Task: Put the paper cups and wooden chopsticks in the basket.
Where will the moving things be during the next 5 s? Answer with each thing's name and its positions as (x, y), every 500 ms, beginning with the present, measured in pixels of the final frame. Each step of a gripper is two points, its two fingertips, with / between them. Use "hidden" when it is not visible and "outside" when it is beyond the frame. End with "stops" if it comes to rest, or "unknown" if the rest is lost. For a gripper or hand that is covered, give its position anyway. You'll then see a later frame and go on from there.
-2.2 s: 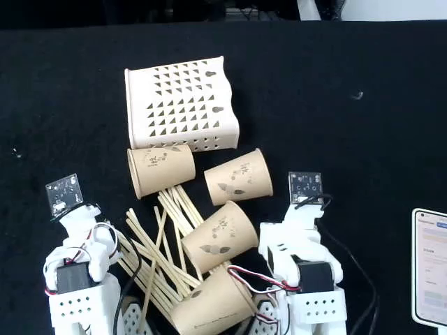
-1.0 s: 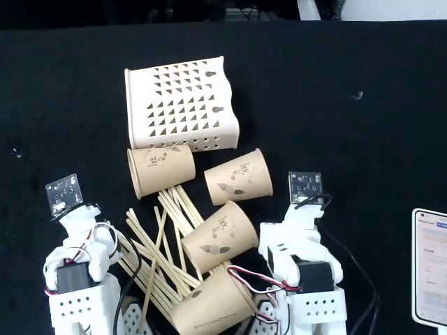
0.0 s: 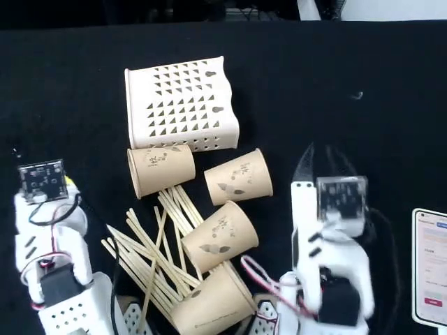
beige plastic basket: (182, 105) (182, 105) (182, 105) (182, 105) (134, 100) (98, 96) (98, 96) (98, 96) (107, 95) (139, 90) (129, 94)
left gripper: (49, 178)/(68, 179) (74, 149)/(94, 144) (100, 121)/(120, 109) (120, 112)/(136, 103) (95, 116)/(104, 107) (59, 103)/(65, 94) (57, 92)/(70, 75) (88, 117)/(108, 91) (95, 126)/(113, 104) (107, 117)/(122, 104) (80, 127)/(113, 103)
right gripper: (312, 143)/(328, 145) (286, 134)/(309, 135) (261, 124)/(289, 124) (254, 126)/(282, 126) stops

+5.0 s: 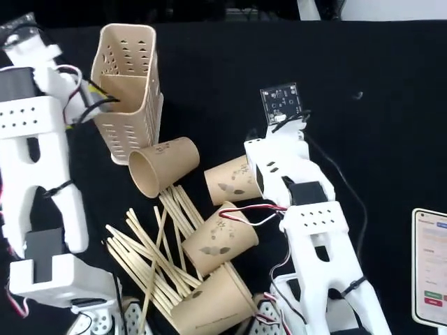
beige plastic basket: (129, 94) (153, 91) (156, 116) stops
brown paper cup: (240, 177) (240, 177) (241, 180) (241, 180) (240, 181) (239, 186) (251, 179) (253, 142) (205, 101) (182, 90) (178, 96)
brown paper cup: (163, 166) (164, 168) (181, 187) (189, 188) (189, 188) (182, 188) (179, 192) (189, 195) stops
brown paper cup: (221, 237) (221, 237) (221, 239) (221, 239) (221, 239) (221, 241) (227, 244) (235, 243) stops
left gripper: (80, 127)/(113, 103) (120, 120)/(131, 109) (105, 112)/(120, 103) (92, 97)/(111, 89) (65, 104)/(74, 95) (54, 131)/(61, 123) (58, 144)/(64, 136) (62, 167)/(70, 158) (68, 200)/(76, 191) (74, 218)/(82, 210) (80, 225)/(87, 218)
right gripper: (254, 127)/(281, 127) (254, 129)/(281, 129) (258, 130)/(286, 129) (264, 136)/(293, 134) (250, 162)/(279, 153) (254, 172)/(274, 164) (260, 165)/(269, 160) (250, 134)/(259, 129) (198, 94)/(207, 88) (173, 87)/(186, 76) (170, 121)/(189, 105)

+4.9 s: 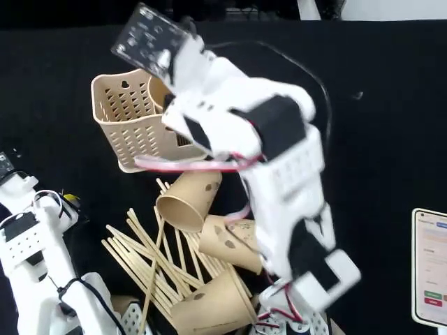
brown paper cup: (189, 195) (189, 195) (193, 194) (200, 191) (168, 91) (166, 78) (171, 85) (176, 91) stops
brown paper cup: (233, 243) (233, 243) (238, 241) (246, 238) (248, 243) (244, 241) (244, 241) (244, 241) (242, 243) (238, 245) (235, 247)
right gripper: (168, 98)/(187, 82) (178, 213)/(197, 193) (197, 204)/(210, 189) (213, 176)/(221, 169) (190, 64)/(200, 59) (182, 52)/(190, 46) (221, 130)/(234, 120) (261, 209)/(278, 195) (265, 228)/(279, 214) (259, 232)/(269, 220) (254, 236)/(259, 226)

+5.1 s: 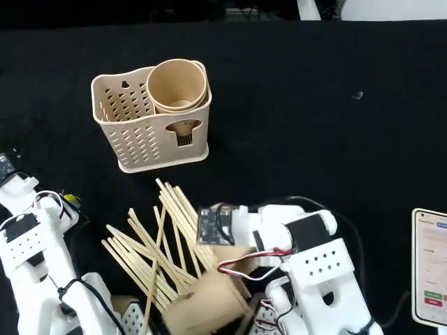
brown paper cup: (234, 248) (216, 170) (197, 92) (173, 72) (176, 85) stops
brown paper cup: (206, 305) (196, 307) (186, 308) (184, 308) (184, 308) (184, 308) (184, 308) (180, 315) (174, 305) (172, 235) (180, 98)
left gripper: (81, 226)/(89, 219) (81, 226)/(89, 219) (81, 226)/(89, 219) (82, 228)/(89, 221) (82, 228)/(89, 221) (80, 228)/(88, 221) (77, 229)/(85, 221) (55, 229)/(63, 222) (53, 229)/(61, 222) (55, 227)/(63, 220) (60, 223)/(68, 215)
right gripper: (253, 237)/(257, 228) (237, 153)/(244, 146) (222, 69)/(232, 64) (192, 45)/(207, 38) (192, 103)/(215, 86) (196, 200)/(216, 178) (199, 273)/(211, 250) (193, 306)/(197, 287) (185, 288)/(188, 278) (186, 211)/(193, 203) (206, 78)/(215, 73)

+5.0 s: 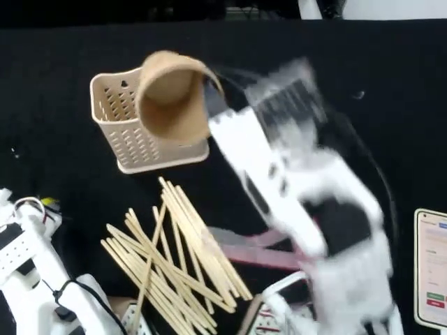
brown paper cup: (180, 98) (177, 74) (176, 79) stops
wooden chopstick: (148, 269) (148, 269) (148, 269) (148, 269) (148, 269) (140, 233) (122, 147) (104, 61) (102, 64) (106, 90) (107, 100)
wooden chopstick: (198, 237) (198, 237) (198, 237) (198, 237) (198, 238) (184, 212) (153, 146) (122, 80) (125, 79) (138, 95) (142, 101)
right gripper: (206, 78)/(215, 73) (199, 48)/(215, 40) (196, 71)/(218, 58) (186, 171)/(209, 154) (182, 231)/(198, 218) (169, 206)/(178, 199) (134, 133)/(143, 125) (99, 59)/(108, 50) (114, 102)/(127, 91) (141, 175)/(158, 159) (155, 233)/(171, 216)

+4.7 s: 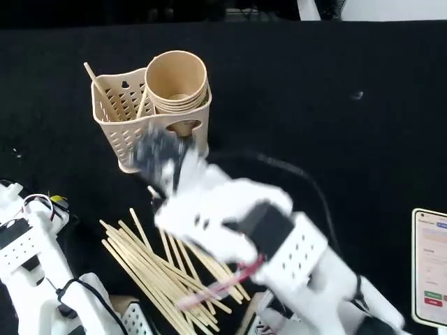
wooden chopstick: (166, 267) (166, 267) (170, 258) (173, 221) (159, 189) (136, 152) (136, 241) (120, 244) stops
wooden chopstick: (163, 278) (163, 278) (168, 267) (181, 224) (175, 189) (145, 148) (138, 131) (115, 59) (113, 76) (111, 92) (110, 105)
wooden chopstick: (168, 272) (168, 272) (172, 263) (185, 222) (179, 188) (149, 155) (144, 141) (119, 73) (117, 92) (116, 112) (115, 127)
left gripper: (67, 223)/(75, 216) (66, 225)/(75, 218) (66, 225)/(74, 218) (66, 225)/(74, 218) (66, 225)/(74, 218) (66, 225)/(74, 218) (66, 225)/(74, 218) (66, 225)/(74, 218) (80, 226)/(92, 217) (94, 227)/(110, 215) (105, 228)/(124, 214)
right gripper: (152, 204)/(171, 187) (157, 253)/(172, 236) (164, 269)/(175, 255) (172, 227)/(182, 216) (162, 194)/(172, 183) (139, 159)/(149, 149) (133, 137)/(142, 129) (110, 74)/(124, 66) (159, 85)/(177, 76) (208, 96)/(229, 86) (248, 105)/(271, 94)

